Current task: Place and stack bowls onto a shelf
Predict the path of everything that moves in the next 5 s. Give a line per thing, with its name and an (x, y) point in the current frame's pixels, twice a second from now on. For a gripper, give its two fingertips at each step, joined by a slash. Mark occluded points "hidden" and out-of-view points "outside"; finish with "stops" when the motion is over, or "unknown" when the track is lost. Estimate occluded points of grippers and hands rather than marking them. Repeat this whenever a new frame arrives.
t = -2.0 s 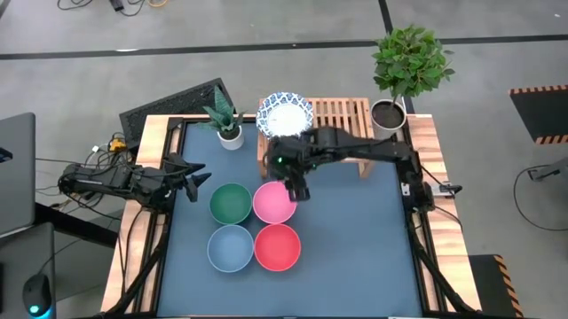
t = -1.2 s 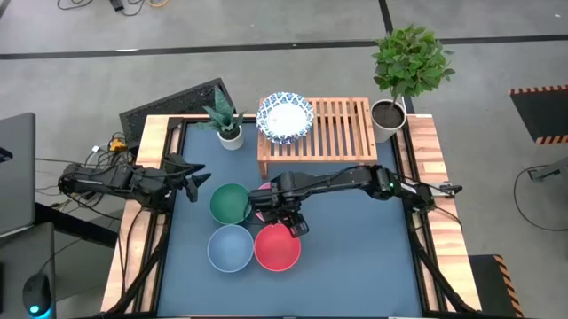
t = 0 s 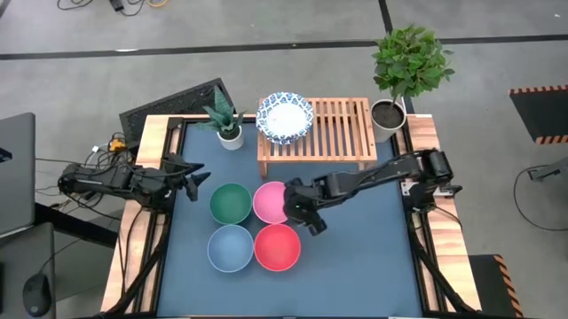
pink bowl: (274, 203) (277, 202) (283, 191) (288, 176) (309, 149) (343, 117) (342, 119) stops
robot's right gripper: (296, 220)/(290, 208) (296, 213)/(291, 205) (294, 207)/(294, 207) (289, 212)/(289, 212) (317, 167)/(317, 167) (342, 144)/(342, 144) (346, 147)/(346, 145) (344, 144)/(345, 133) (332, 137)/(336, 124) (310, 192)/(314, 179) (292, 228)/(295, 216)

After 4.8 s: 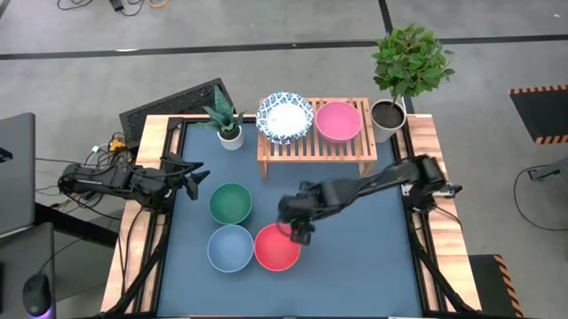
red bowl: (277, 247) (277, 249) (277, 249) (278, 248) (282, 247) (289, 248) (300, 241) (311, 234) (314, 228) (314, 225) (314, 223)
robot's right gripper: (292, 222)/(295, 209) (293, 230)/(295, 219) (284, 226)/(286, 216) (286, 230)/(289, 220) (288, 230)/(289, 223) (292, 227)/(292, 226) (307, 224)/(307, 224) (329, 216)/(329, 216) (325, 210)/(329, 206) (312, 241)/(313, 228) (317, 252)/(317, 240)

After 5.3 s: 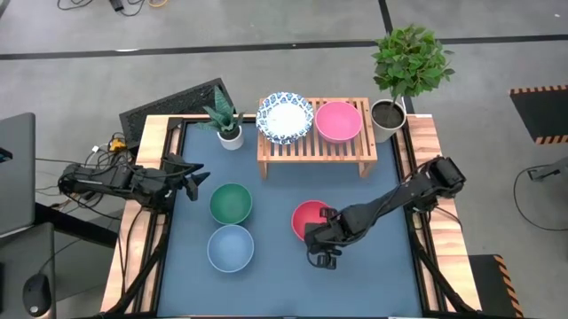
red bowl: (313, 222) (310, 219) (321, 151) (336, 109) (341, 106) (341, 109) (342, 112) stops
robot's right gripper: (317, 247)/(317, 241) (311, 245)/(311, 244) (320, 173)/(321, 172) (331, 128)/(331, 127) (334, 132)/(334, 132) (335, 134)/(336, 132) (335, 133)/(336, 131) (334, 135)/(338, 126) (332, 131)/(335, 123) (333, 119)/(333, 119) (331, 123)/(332, 122)

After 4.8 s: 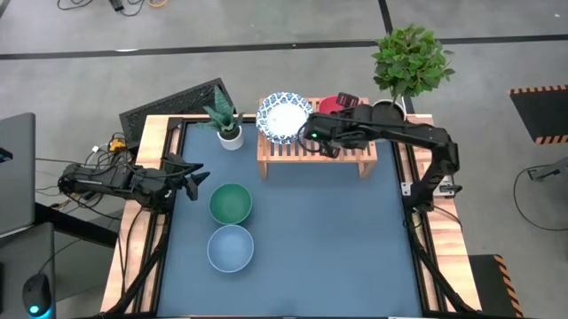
green bowl: (231, 204) (231, 204) (231, 204) (231, 204) (231, 204) (231, 204) (234, 196) (236, 190) (254, 170) (306, 120) (338, 98)
robot's right gripper: (332, 120)/(333, 120) (332, 124)/(332, 123) (291, 165)/(291, 161) (257, 195)/(253, 185) (250, 209)/(243, 200) (252, 213)/(245, 205) (252, 210)/(250, 208) (248, 206)/(248, 206) (256, 206)/(255, 205) (311, 137)/(311, 137) (333, 124)/(333, 123)

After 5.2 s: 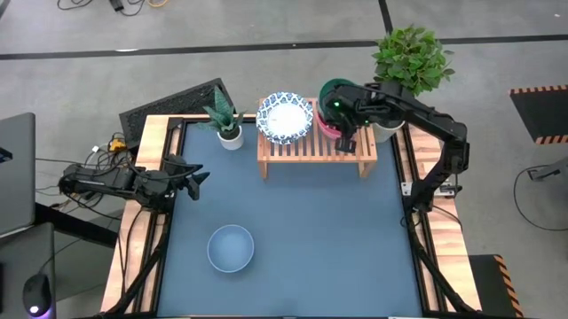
robot's left gripper: (204, 166)/(209, 173) (204, 166)/(209, 173) (204, 166)/(209, 173) (204, 166)/(209, 173) (204, 166)/(209, 173) (204, 166)/(209, 173) (214, 191)/(215, 199) (219, 214)/(221, 223) (226, 222)/(228, 230) (235, 218)/(235, 227) (228, 227)/(227, 237)
robot's right gripper: (337, 125)/(337, 124) (341, 128)/(341, 127) (340, 127)/(341, 123) (339, 128)/(342, 119) (341, 119)/(345, 111) (300, 162)/(301, 155) (272, 220)/(270, 213) (260, 235)/(257, 228) (258, 230)/(256, 223) stops

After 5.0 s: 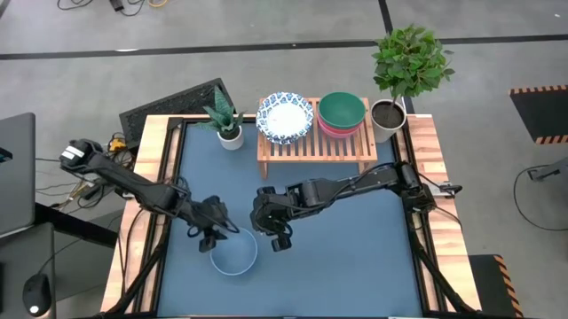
blue bowl: (233, 251) (230, 246) (240, 238) (250, 231) (253, 230) (253, 230) (253, 230) (253, 230) (256, 225) (259, 219) (261, 215)
robot's left gripper: (228, 227)/(227, 237) (233, 226)/(233, 230) (251, 212)/(251, 212) (258, 210)/(258, 210) (264, 208)/(262, 219) (265, 205)/(262, 219) (254, 197)/(252, 212) (220, 172)/(220, 188) (194, 162)/(193, 178) (200, 169)/(200, 184) (200, 169)/(200, 184)
robot's right gripper: (260, 230)/(258, 224) (261, 230)/(259, 223) (267, 231)/(266, 224) (278, 239)/(277, 232) (278, 240)/(276, 233) (282, 249)/(278, 238) (280, 251)/(277, 240) (273, 247)/(267, 237) (275, 247)/(269, 239) (275, 240)/(273, 237) (272, 236)/(272, 236)

